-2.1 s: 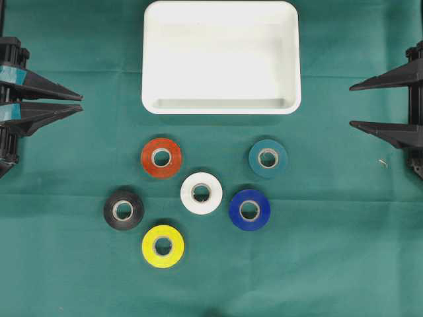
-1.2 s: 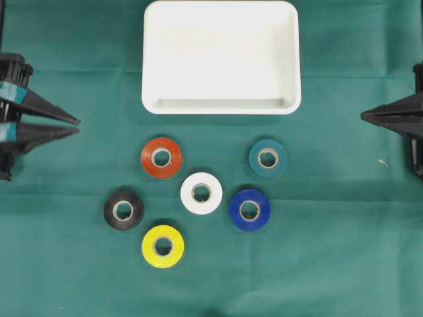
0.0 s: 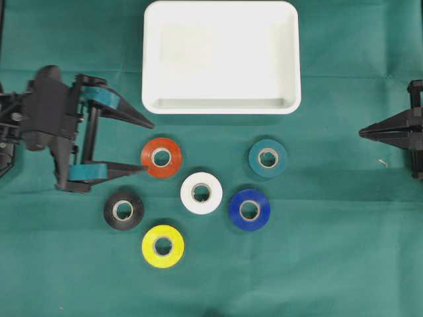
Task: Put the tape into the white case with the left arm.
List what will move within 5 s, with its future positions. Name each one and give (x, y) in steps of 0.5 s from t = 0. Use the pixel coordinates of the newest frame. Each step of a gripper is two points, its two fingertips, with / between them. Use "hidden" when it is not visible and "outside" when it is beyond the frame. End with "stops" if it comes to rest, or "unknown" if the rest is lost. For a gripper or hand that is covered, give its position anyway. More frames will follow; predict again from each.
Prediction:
left gripper: (155, 127)/(148, 168) (174, 137)/(169, 176) (184, 143)/(180, 182) (190, 154)/(184, 193) (200, 156)/(195, 195) (210, 159)/(205, 198) (234, 166)/(228, 205) (258, 175)/(250, 215) (262, 179)/(255, 217) (260, 181)/(252, 216) (253, 188)/(249, 207)

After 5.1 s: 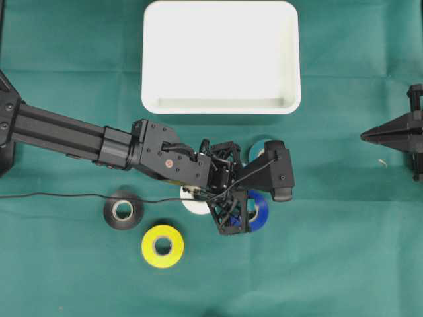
blue tape roll: (248, 211) (249, 220) (246, 223) (229, 162) (209, 101) (186, 55) (181, 43) stops
left gripper: (252, 190)/(249, 205) (253, 199)/(250, 213) (252, 201)/(249, 216) (233, 140)/(232, 155) (212, 79)/(212, 93) (188, 34)/(189, 48) (182, 23)/(184, 36) (181, 17)/(185, 37) (180, 28)/(185, 62) (183, 68)/(183, 109) (169, 105)/(166, 146)

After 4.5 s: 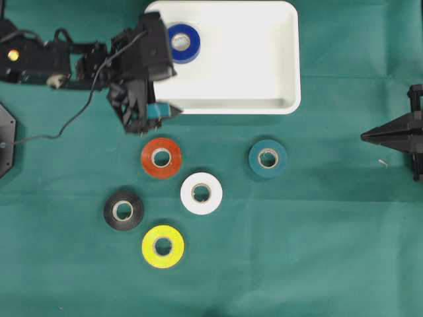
left gripper: (183, 70)/(183, 111) (169, 107)/(166, 147) (156, 130)/(152, 170) (150, 131)/(146, 171) (158, 136)/(154, 175) (180, 146)/(176, 185) (203, 156)/(198, 195) (207, 161)/(202, 196) (207, 167)/(203, 192) (206, 173)/(203, 188) (208, 177)/(205, 192)

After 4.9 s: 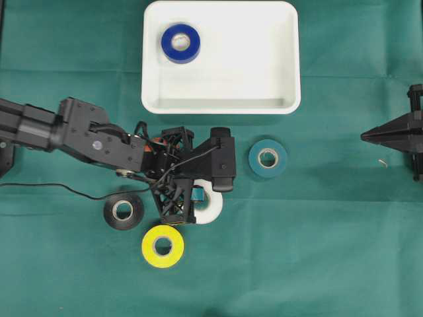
white tape roll: (201, 202) (207, 165) (213, 129) (220, 103) (225, 82) (229, 80) stops
left gripper: (208, 181)/(204, 196) (213, 144)/(210, 159) (218, 108)/(217, 122) (223, 81)/(223, 95) (228, 61)/(229, 76) (229, 50)/(230, 80) (222, 72)/(222, 112) (198, 109)/(196, 149) (177, 124)/(173, 163) (156, 125)/(152, 163) (143, 126)/(139, 164)

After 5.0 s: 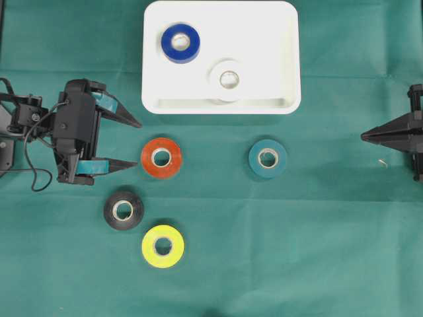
yellow tape roll: (163, 246) (163, 246) (163, 246) (163, 246) (163, 246) (163, 246) (162, 245) (163, 245) (172, 247) (176, 226) (179, 166)
left gripper: (142, 126)/(138, 164) (143, 144)/(136, 182) (144, 162)/(133, 200) (150, 182)/(137, 219) (177, 208)/(163, 242) (178, 211)/(163, 247) (175, 217)/(163, 243) (173, 224)/(165, 240) (182, 228)/(176, 242) (185, 206)/(179, 220) (186, 144)/(183, 159)

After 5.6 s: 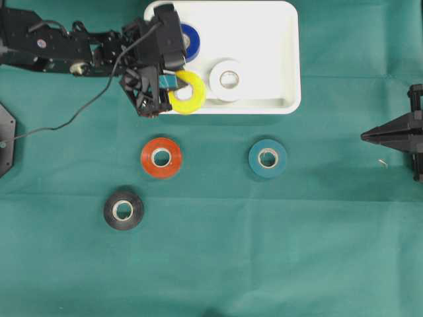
yellow tape roll: (184, 92) (184, 86) (186, 85) (186, 82) stops
left gripper: (187, 69)/(188, 84) (188, 63)/(189, 79) (186, 52)/(188, 86) (177, 82)/(178, 115) (168, 112)/(166, 145) (153, 122)/(151, 155) (143, 132)/(139, 165) (150, 145)/(145, 177) (157, 158)/(150, 190) (161, 163)/(153, 194) (163, 165)/(156, 196)

